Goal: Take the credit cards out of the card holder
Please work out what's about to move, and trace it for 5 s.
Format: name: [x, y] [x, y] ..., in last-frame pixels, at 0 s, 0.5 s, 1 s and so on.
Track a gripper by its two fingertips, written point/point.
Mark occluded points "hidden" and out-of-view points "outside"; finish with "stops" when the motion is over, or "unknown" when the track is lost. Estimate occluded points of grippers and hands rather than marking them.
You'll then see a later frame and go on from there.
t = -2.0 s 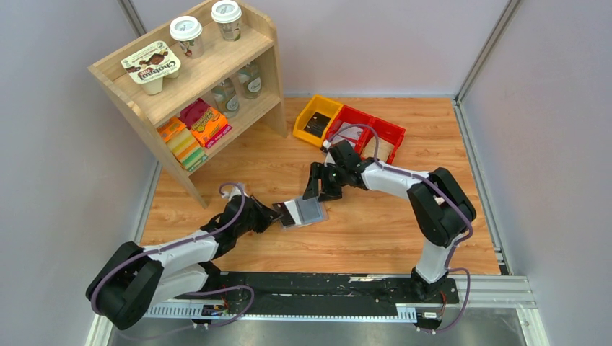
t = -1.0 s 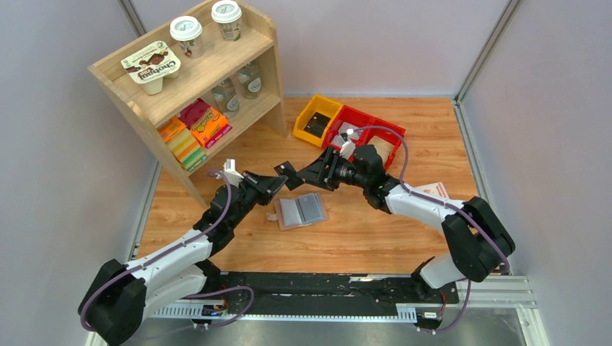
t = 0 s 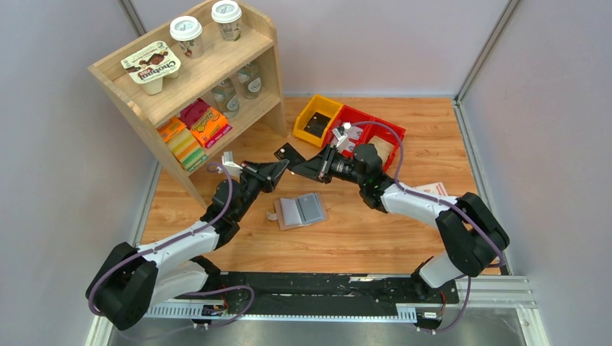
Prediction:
black credit card: [290, 157] [310, 133] [320, 121] stops
robot's left gripper: [287, 161]/[287, 161] [279, 175]/[285, 169] [268, 195]/[281, 194] [268, 201]/[281, 200] [270, 204]/[283, 203] [282, 200]/[293, 197] [298, 205]/[299, 204] [289, 219]/[289, 219] stops
robot's right gripper: [293, 168]/[293, 168] [313, 134]/[313, 134] [321, 129]/[321, 129] [313, 127]/[315, 128] [319, 122]/[328, 125] [324, 150]/[334, 151] [309, 201]/[318, 200] [305, 205]/[317, 204] [304, 206]/[316, 204] [300, 209]/[310, 207] [286, 209]/[295, 208]

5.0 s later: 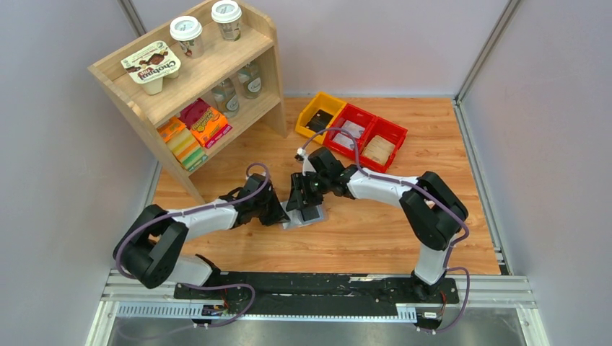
robot's left gripper: [289, 219]/[289, 219] [277, 214]/[280, 212] [292, 206]/[295, 204] [300, 212]/[304, 208] stops
robot's right gripper: [287, 209]/[296, 208] [286, 217]/[290, 216] [298, 198]/[298, 198] [311, 203]/[312, 203] [311, 204]/[312, 204] [310, 204]/[312, 204] [316, 202]/[319, 202] [318, 202]/[319, 202] [314, 205]/[316, 205] [316, 205]/[317, 204] [319, 202]/[321, 202]

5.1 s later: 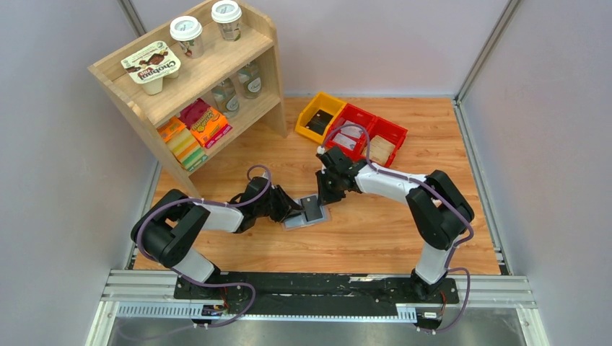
card holder wallet: [305, 210] [304, 211] [304, 212] [302, 213] [301, 214] [297, 218] stops
black credit card: [312, 208] [310, 208] [309, 209] [307, 209] [304, 210] [301, 212] [302, 212] [302, 212] [300, 214] stops
robot's left gripper: [301, 212]/[304, 209] [302, 212]/[304, 209] [303, 210]/[305, 209] [303, 210]/[303, 210] [300, 211]/[300, 211] [296, 216]/[296, 216] [297, 215]/[297, 214] [297, 216]/[297, 216] [293, 219]/[293, 219] [291, 223]/[291, 223] [290, 224]/[291, 222]
robot's right gripper: [319, 204]/[321, 204] [317, 205]/[318, 205] [316, 205]/[317, 205] [315, 205]/[317, 205] [312, 205]/[313, 205] [310, 206]/[311, 206] [310, 206]/[311, 206] [310, 206]/[311, 206] [311, 205]/[312, 205] [314, 206]/[316, 206] [302, 207]/[303, 207]

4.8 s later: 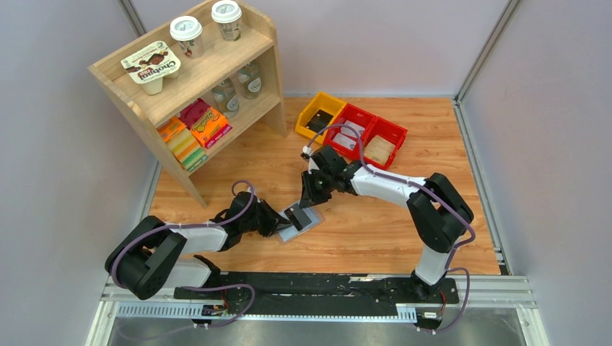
black credit card: [297, 218] [298, 218] [298, 218] [298, 217] [292, 217] [282, 216] [276, 187] [278, 163] [280, 153] [282, 149] [295, 136]
robot's left gripper: [291, 223]/[291, 223] [289, 223]/[293, 219] [289, 218]/[292, 214] [290, 211]/[291, 209] [288, 210]/[288, 210] [272, 209]/[272, 209] [261, 182]/[261, 182] [263, 157]/[263, 157] [266, 152]/[266, 152] [267, 150]/[267, 150] [265, 166]/[262, 158]
robot's right gripper: [301, 205]/[303, 205] [306, 212]/[307, 212] [306, 212]/[308, 212] [306, 212]/[308, 212] [307, 212]/[308, 212] [307, 211]/[309, 211] [293, 176]/[307, 178] [285, 170]/[294, 173] [285, 161]/[290, 162] [286, 159]/[286, 159] [301, 145]/[301, 145]

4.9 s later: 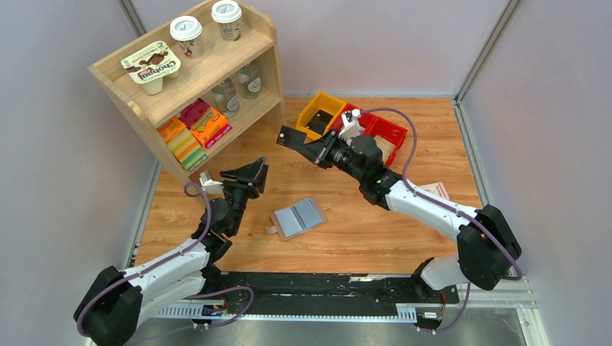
black credit card: [292, 139] [318, 115] [317, 120] stops
robot's left gripper: [266, 164]/[263, 157] [260, 187]/[269, 180] [253, 200]/[268, 195] [254, 204]/[269, 199] [268, 205]/[282, 201] [291, 209]/[298, 207] [287, 225]/[291, 223] [289, 224]/[292, 223] [290, 224]/[292, 223] [284, 225]/[286, 224] [272, 215]/[276, 212]
robot's right gripper: [297, 147]/[297, 147] [320, 120]/[320, 120] [316, 123]/[316, 123] [312, 120]/[319, 123] [323, 118]/[334, 121] [308, 184]/[319, 183] [305, 209]/[317, 207] [302, 213]/[314, 210] [303, 215]/[310, 213] [288, 219]/[298, 217] [285, 226]/[293, 225]

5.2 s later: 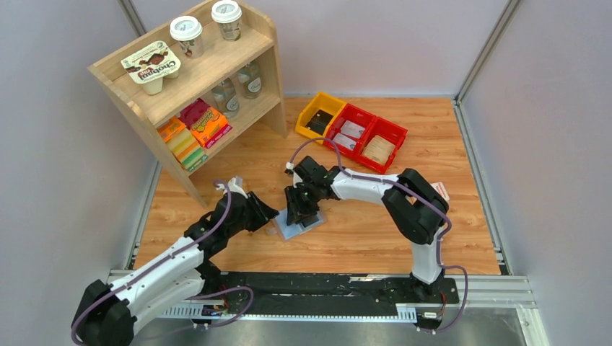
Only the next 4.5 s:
black credit card: [307, 214] [307, 214] [302, 216] [301, 217] [298, 217] [296, 218] [291, 222] stops
robot's left gripper: [273, 215]/[277, 212] [288, 212]/[294, 207] [292, 217]/[298, 212] [293, 217]/[295, 216] [291, 216]/[291, 215] [289, 217]/[289, 217] [281, 223]/[281, 223] [282, 223]/[282, 223] [278, 223]/[281, 220] [281, 217]/[284, 213]
robot's right gripper: [289, 222]/[295, 221] [311, 203]/[316, 202] [310, 212]/[313, 212] [309, 213]/[312, 213] [308, 214]/[310, 214] [307, 214]/[309, 214] [309, 213]/[312, 212] [296, 211]/[300, 210] [298, 220]/[301, 220] [298, 221]/[301, 220]

